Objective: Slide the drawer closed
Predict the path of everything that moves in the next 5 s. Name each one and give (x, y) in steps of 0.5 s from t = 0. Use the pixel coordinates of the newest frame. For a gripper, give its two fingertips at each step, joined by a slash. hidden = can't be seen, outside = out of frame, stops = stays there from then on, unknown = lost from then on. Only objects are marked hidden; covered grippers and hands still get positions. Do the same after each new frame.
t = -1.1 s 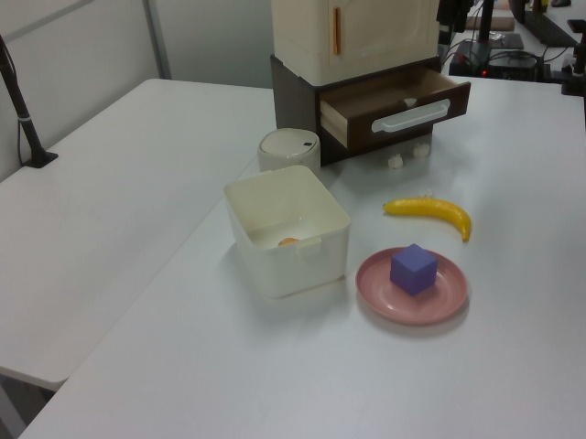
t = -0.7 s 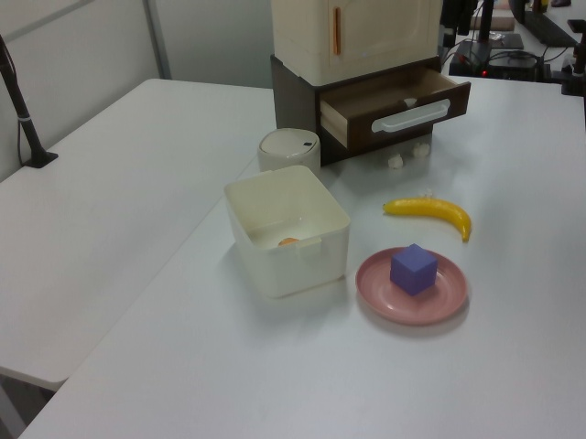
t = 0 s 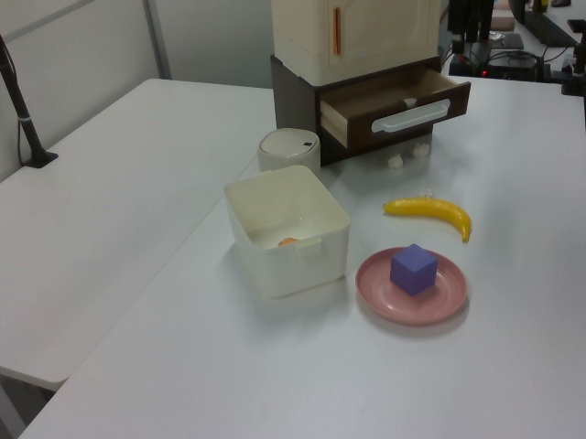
dark wooden drawer with white handle: (396, 107) (396, 107) (396, 107) (396, 107) (395, 107) (391, 104) (385, 99) (380, 95) (379, 94) (374, 90) (368, 87)
gripper: (470, 42)/(456, 52) (465, 62)/(464, 62) (458, 88)/(457, 88) (439, 111)/(439, 111) (420, 143)/(420, 143) (414, 140)/(414, 140) (409, 131)/(408, 131) (404, 122)/(404, 122) (405, 120)/(405, 120) (398, 115)/(398, 115) (390, 111)/(390, 111)

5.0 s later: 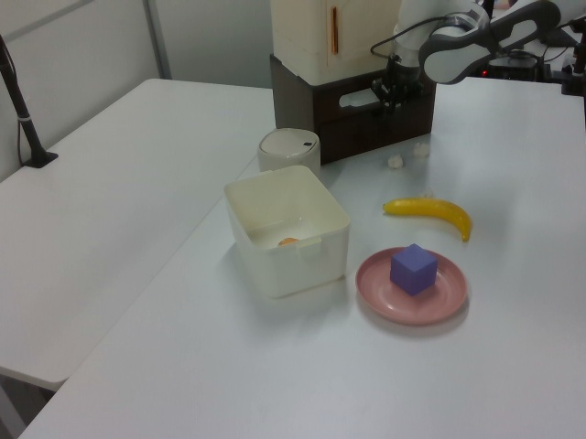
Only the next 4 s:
gripper: (390, 111)/(390, 111) (389, 111)/(389, 111) (407, 108)/(407, 108) (419, 97)/(418, 97) (435, 75)/(435, 75) (442, 44)/(442, 44) (440, 45)/(440, 45) (446, 42)/(437, 47) (454, 34)/(437, 45)

